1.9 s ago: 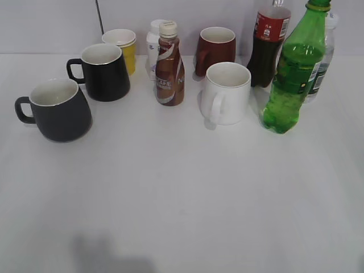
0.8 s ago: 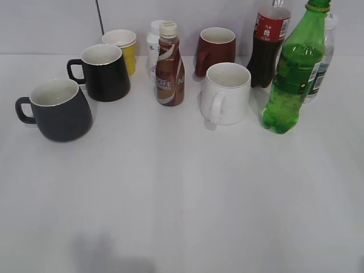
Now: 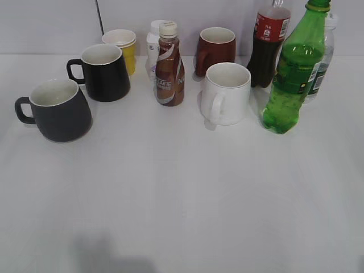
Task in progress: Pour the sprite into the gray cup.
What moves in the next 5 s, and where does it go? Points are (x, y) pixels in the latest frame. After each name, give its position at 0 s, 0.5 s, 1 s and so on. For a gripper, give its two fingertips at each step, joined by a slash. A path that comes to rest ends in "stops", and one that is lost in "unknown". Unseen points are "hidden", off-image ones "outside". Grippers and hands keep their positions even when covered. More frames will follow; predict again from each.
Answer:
gray mug: (59, 110) (59, 110) (59, 110) (59, 110) (58, 110) (56, 103) (46, 85) (41, 84) (38, 76) (56, 86) (94, 101)
green Sprite bottle: (295, 70) (295, 70) (295, 70) (295, 70) (295, 70) (295, 70) (295, 70) (295, 70) (295, 70) (296, 70) (297, 61)
robot's left gripper: outside outside outside (4, 111)/(24, 113) (27, 102)/(39, 104) (26, 89)/(29, 90) (13, 68)/(16, 68) (7, 65)/(9, 66) (4, 61)/(7, 62) (8, 51)/(11, 52) (65, 73)/(67, 75)
robot's right gripper: outside outside outside outside outside outside outside outside (292, 94)/(328, 86) (276, 53)/(311, 44) (272, 64)/(295, 55)

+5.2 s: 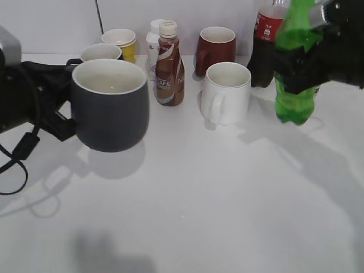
gray mug: (109, 105) (162, 112) (171, 115) (164, 114) (160, 113) (161, 112) (162, 111) (156, 97) (93, 46) (77, 81) (75, 102)
green Sprite bottle: (297, 55) (266, 41) (250, 40) (253, 35) (256, 31) (256, 30) (256, 30) (231, 51) (275, 38) (272, 52) (272, 53)
robot's left gripper: (80, 73)/(83, 74) (136, 76)/(138, 78) (142, 78)/(145, 80) (139, 84)/(141, 86) (132, 78)/(134, 80) (132, 77)/(134, 79) (132, 76)/(134, 78) (126, 64)/(128, 66) (61, 24)/(64, 25) (44, 67)/(46, 67) (46, 93)/(49, 94)
robot's right gripper: (268, 59)/(292, 42) (229, 50)/(245, 13) (221, 57)/(223, 17) (227, 50)/(224, 10) (229, 40)/outside (228, 33)/outside (228, 45)/(222, 5) (204, 68)/(213, 30) (244, 16)/(274, 2) (250, 32)/(279, 24) (250, 30)/(279, 23)

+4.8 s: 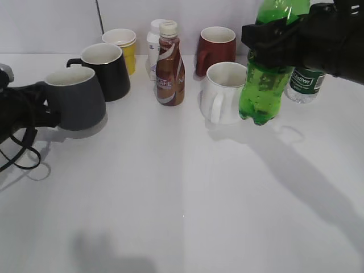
gray mug: (74, 98) (76, 108) (75, 110) (75, 113) stops
green Sprite bottle: (272, 53) (272, 53) (285, 53) (298, 53) (300, 65) (296, 76) (296, 79) stops
robot's left gripper: (44, 88)/(47, 88) (46, 97)/(49, 98) (42, 102)/(50, 104) (34, 121)/(45, 124) (18, 113)/(30, 116) (9, 97)/(22, 100) (9, 96)/(22, 99) outside outside stops
robot's right gripper: (250, 30)/(279, 23) (250, 30)/(279, 22) (250, 29)/(279, 22) (270, 26)/(300, 22) (278, 56)/(306, 49) (274, 64)/(301, 57) (272, 56)/(310, 47) outside outside stops

